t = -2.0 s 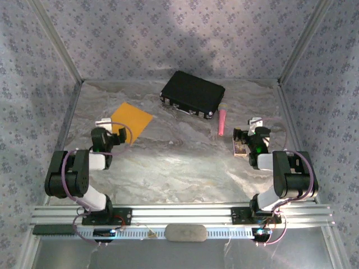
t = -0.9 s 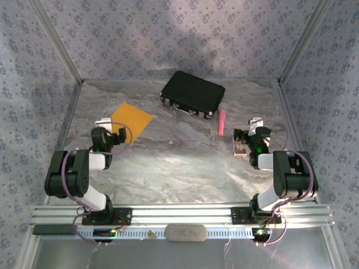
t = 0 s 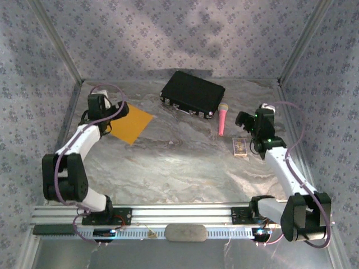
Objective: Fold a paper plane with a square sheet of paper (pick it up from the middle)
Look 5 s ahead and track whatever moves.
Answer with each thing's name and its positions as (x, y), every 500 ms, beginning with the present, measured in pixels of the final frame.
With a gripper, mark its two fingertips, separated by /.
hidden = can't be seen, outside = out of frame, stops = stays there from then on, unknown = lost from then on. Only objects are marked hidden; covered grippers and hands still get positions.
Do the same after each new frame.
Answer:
orange square paper sheet: (128, 123) (128, 123) (132, 129) (139, 141) (144, 147) (146, 150) (154, 155) (164, 162) (167, 165) stops
robot's left gripper: (106, 112)/(124, 106) (122, 120)/(137, 112) (126, 132)/(140, 123) (140, 153)/(155, 142) (143, 137)/(161, 134) (141, 146)/(158, 143) (146, 152)/(162, 144) (163, 163)/(179, 153) (157, 147)/(175, 143) (159, 153)/(176, 155) (159, 159)/(177, 162)
robot's right gripper: (243, 116)/(262, 124) (227, 129)/(242, 138) (215, 133)/(231, 139) (211, 137)/(226, 143) (199, 142)/(212, 146) (195, 144)/(209, 146) (197, 143)/(211, 146) (206, 145)/(220, 150) (206, 143)/(220, 149) (205, 148)/(219, 154) (206, 149)/(221, 156)

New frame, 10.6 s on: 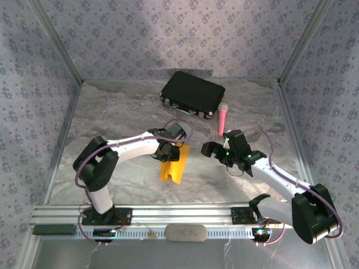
orange square paper sheet: (174, 163) (182, 159) (189, 155) (191, 154) (189, 157) (187, 159) (183, 160) stops
robot's left gripper: (169, 158)/(175, 158) (175, 150)/(180, 148) (185, 151)/(190, 149) (186, 155)/(190, 152) (184, 157)/(188, 154) (178, 160)/(186, 156) (172, 159)/(181, 157) stops
robot's right gripper: (203, 150)/(218, 157) (206, 146)/(221, 154) (208, 146)/(222, 154) (207, 145)/(221, 153) (200, 145)/(213, 152) (198, 147)/(211, 153) (196, 149)/(209, 155) (196, 149)/(208, 156) (196, 152)/(207, 158) (195, 151)/(202, 155) (194, 153)/(199, 156)

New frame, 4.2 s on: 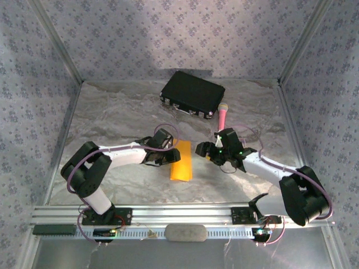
robot's left gripper: (170, 160)/(178, 158) (170, 160)/(178, 157) (170, 160)/(179, 157) (170, 160)/(179, 157) (169, 159)/(184, 154) (164, 151)/(180, 147) (171, 154)/(180, 151) (176, 160)/(185, 156) (178, 161)/(185, 158) stops
robot's right gripper: (196, 151)/(206, 157) (195, 152)/(202, 156) (193, 155)/(196, 157) (186, 157)/(187, 158) (187, 160)/(188, 160) (190, 160)/(190, 161) (194, 163)/(194, 163) (194, 163)/(194, 163) (194, 163)/(194, 163) (200, 153)/(201, 154) (208, 154)/(210, 155)

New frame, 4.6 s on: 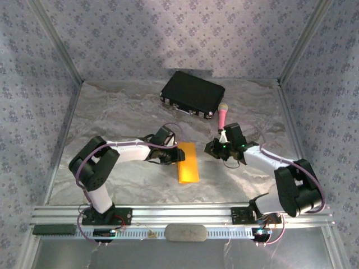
robot's right gripper: (204, 150)/(205, 151) (208, 155)/(209, 155) (207, 157)/(208, 158) (205, 159)/(207, 159) (205, 159)/(206, 160) (204, 160)/(206, 160) (202, 160)/(202, 161) (200, 160)/(200, 160) (194, 159)/(194, 159) stops

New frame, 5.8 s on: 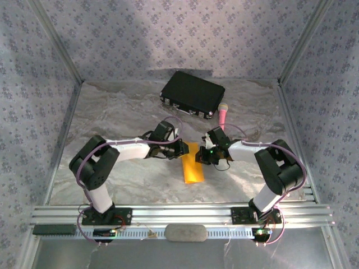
robot's left gripper: (188, 153)/(189, 152) (188, 156)/(189, 156) (184, 159)/(184, 159) (185, 154)/(185, 154) (183, 154)/(183, 154) (184, 150)/(184, 150) (181, 147)/(181, 147) (179, 142)/(179, 142) (180, 138)/(180, 138) (188, 160)/(188, 160) (186, 166)/(186, 166)

